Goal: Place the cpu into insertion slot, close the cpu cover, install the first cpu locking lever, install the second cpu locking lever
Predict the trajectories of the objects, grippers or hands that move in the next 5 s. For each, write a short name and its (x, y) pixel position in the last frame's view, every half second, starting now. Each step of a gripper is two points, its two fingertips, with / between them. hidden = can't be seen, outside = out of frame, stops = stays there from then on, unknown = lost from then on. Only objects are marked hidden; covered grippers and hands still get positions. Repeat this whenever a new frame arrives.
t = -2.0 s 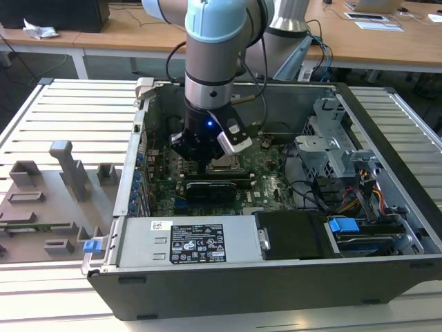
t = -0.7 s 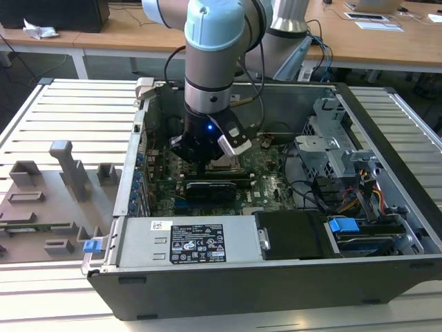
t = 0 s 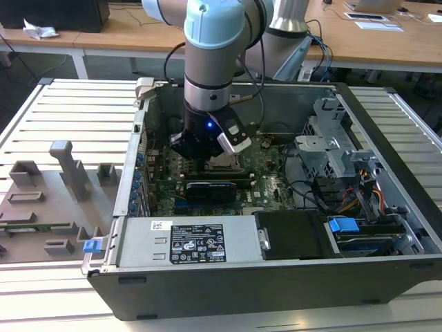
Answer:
gripper: (201, 169)/(200, 169) (201, 160)/(201, 160) (201, 150)/(201, 150) (201, 150)/(201, 150) (216, 150)/(215, 150) (223, 150)/(223, 150) (223, 151)/(223, 151) (223, 158)/(222, 158) (221, 160)/(220, 160) (219, 163)/(218, 163) (216, 167)/(216, 167)

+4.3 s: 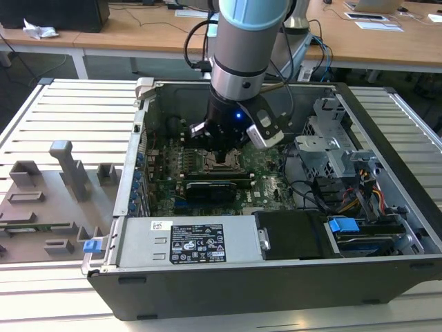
gripper: (220, 161)/(220, 161) (218, 166)/(217, 166) (212, 169)/(211, 169) (203, 173)/(203, 173) (199, 171)/(199, 171) (199, 171)/(199, 171) (199, 171)/(199, 171) (200, 164)/(199, 164) (201, 163)/(201, 163) (205, 165)/(205, 165) (213, 163)/(213, 163)

